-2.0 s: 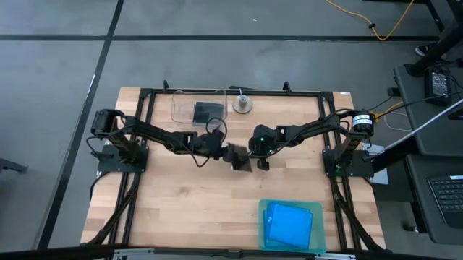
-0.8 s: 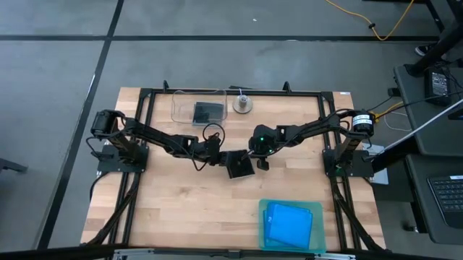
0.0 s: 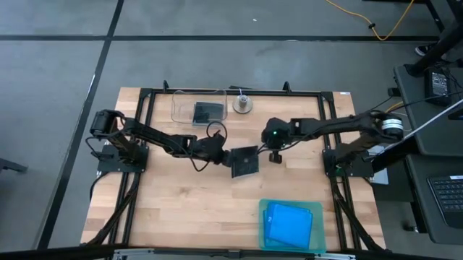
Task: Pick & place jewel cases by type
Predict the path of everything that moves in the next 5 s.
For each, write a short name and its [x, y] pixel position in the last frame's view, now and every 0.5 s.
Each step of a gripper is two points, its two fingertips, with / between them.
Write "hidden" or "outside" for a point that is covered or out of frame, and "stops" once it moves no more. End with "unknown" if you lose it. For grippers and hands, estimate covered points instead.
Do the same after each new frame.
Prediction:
black jewel case with clear lid: [245, 162] [243, 145] [239, 128] [225, 116] [220, 113] [219, 106] [226, 103] [234, 110] [236, 117] [235, 116] [227, 104]
robot's left gripper: [235, 159]/[236, 159] [243, 149]/[243, 150] [227, 127]/[228, 128] [211, 118]/[212, 120] [208, 113]/[208, 115] [203, 107]/[203, 109] [209, 106]/[209, 108] [220, 116]/[220, 117] [220, 125]/[220, 126] [218, 122]/[218, 123] [212, 106]/[213, 108]
robot's right gripper: [263, 147]/[263, 147] [271, 135]/[271, 135] [292, 121]/[292, 120] [310, 112]/[310, 112] [311, 112]/[311, 112] [311, 112]/[311, 112] [310, 112]/[310, 112] [309, 112]/[309, 112] [305, 113]/[305, 113] stops

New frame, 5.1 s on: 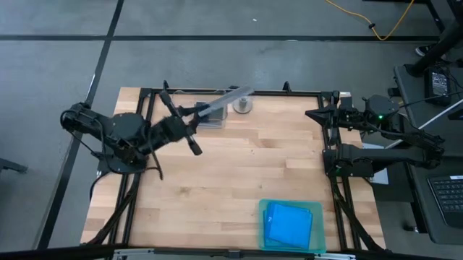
black jewel case with clear lid: [225, 101] [221, 128] [220, 126] [219, 125] [218, 123] [209, 109] [204, 100] [200, 99] [202, 104] [208, 107] [213, 108]
robot's left gripper: [210, 105]/[211, 107] [204, 125]/[205, 127] [204, 146]/[204, 147] [205, 144]/[205, 144] [203, 121]/[203, 121] [192, 103]/[193, 103] [196, 96]/[197, 96] [190, 93]/[191, 93] [195, 99]/[196, 98] [204, 97]/[205, 97] [205, 108]/[208, 107]
robot's right gripper: [305, 113]/[305, 113] [304, 116]/[304, 116] [303, 120]/[303, 120] [303, 121]/[303, 120] [303, 121]/[303, 121] [303, 123]/[303, 123] [303, 123]/[303, 123] [303, 121]/[303, 121] stops

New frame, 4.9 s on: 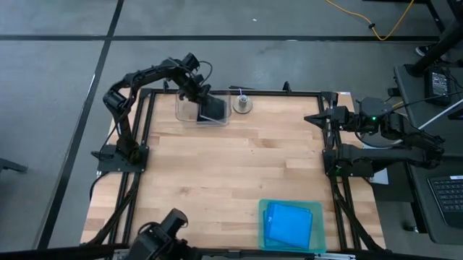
robot's left gripper: [205, 105]/[207, 105] [203, 107]/[209, 106] [191, 100]/[198, 100] [203, 109]/[206, 110] [201, 144]/[201, 144] [180, 143]/[180, 143] [184, 147]/[184, 147] stops
robot's right gripper: [303, 119]/[303, 119] [303, 120]/[303, 120] [303, 122]/[303, 122] [303, 120]/[303, 120] [303, 120]/[303, 120] [306, 113]/[306, 113] [307, 118]/[307, 117] [319, 115]/[319, 115] [312, 127]/[312, 127] [302, 142]/[302, 142] [291, 153]/[291, 153]

